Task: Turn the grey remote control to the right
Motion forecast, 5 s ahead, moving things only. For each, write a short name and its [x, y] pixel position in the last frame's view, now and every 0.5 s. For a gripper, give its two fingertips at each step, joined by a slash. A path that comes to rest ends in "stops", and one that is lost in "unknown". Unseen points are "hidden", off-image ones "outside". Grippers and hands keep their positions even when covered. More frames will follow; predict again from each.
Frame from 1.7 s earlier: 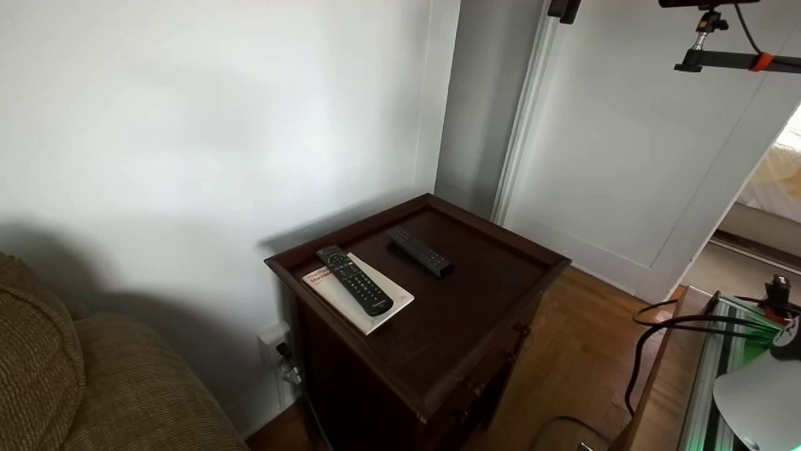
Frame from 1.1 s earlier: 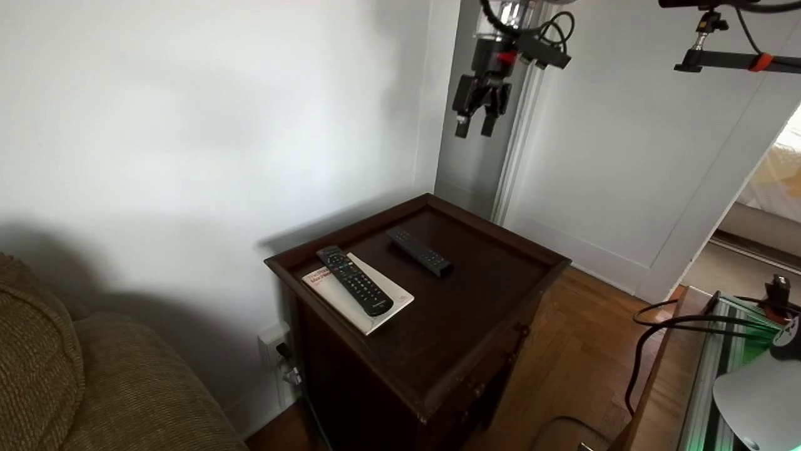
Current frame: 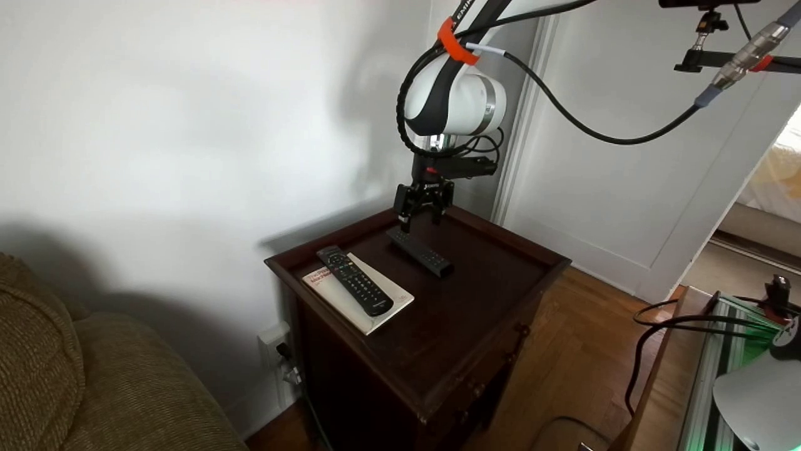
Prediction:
gripper: [434, 224]/[406, 231] [431, 238]/[403, 246] [426, 240]/[402, 249] [421, 248]/[407, 254] [421, 245]/[404, 246] [429, 238]/[411, 236] [425, 245]/[407, 240] [426, 247]/[408, 240] [430, 248]/[413, 240] [438, 245]/[411, 232] [443, 225]/[408, 214]

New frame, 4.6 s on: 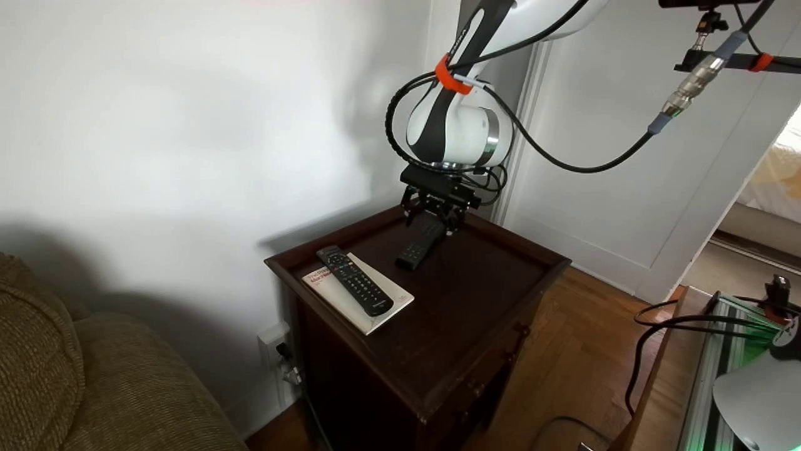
gripper: [440, 241]/[410, 227] [445, 222]/[409, 214] [453, 223]/[418, 224] [455, 224]/[427, 235] [434, 221]/[412, 234] [432, 222]/[420, 237] [425, 219]/[423, 239] [422, 227]/[426, 248] [411, 225]/[418, 246] [409, 228]/[419, 249] [414, 234]/[428, 253]

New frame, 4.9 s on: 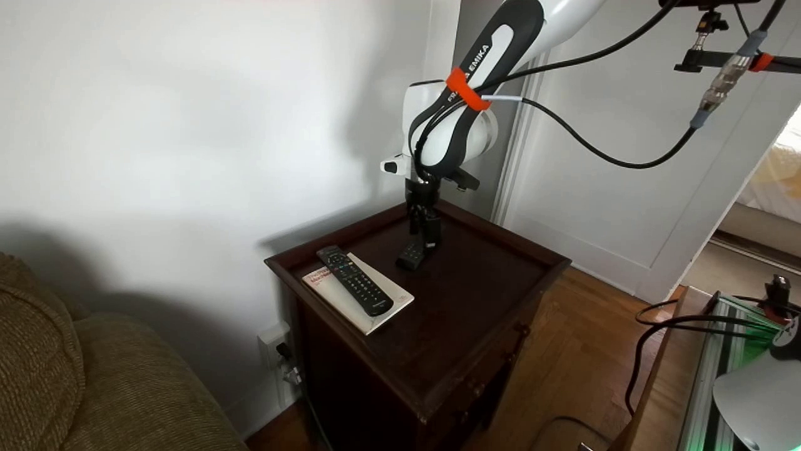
gripper: [414, 234]/[428, 253] [417, 237]/[430, 252] [421, 241]/[430, 251] [420, 241]/[425, 251] [418, 241]/[416, 250] [417, 240]/[408, 247] [422, 244]/[410, 249] [423, 244]/[410, 249] [430, 236]/[406, 246] [433, 210]/[407, 219] [446, 182]/[417, 191]

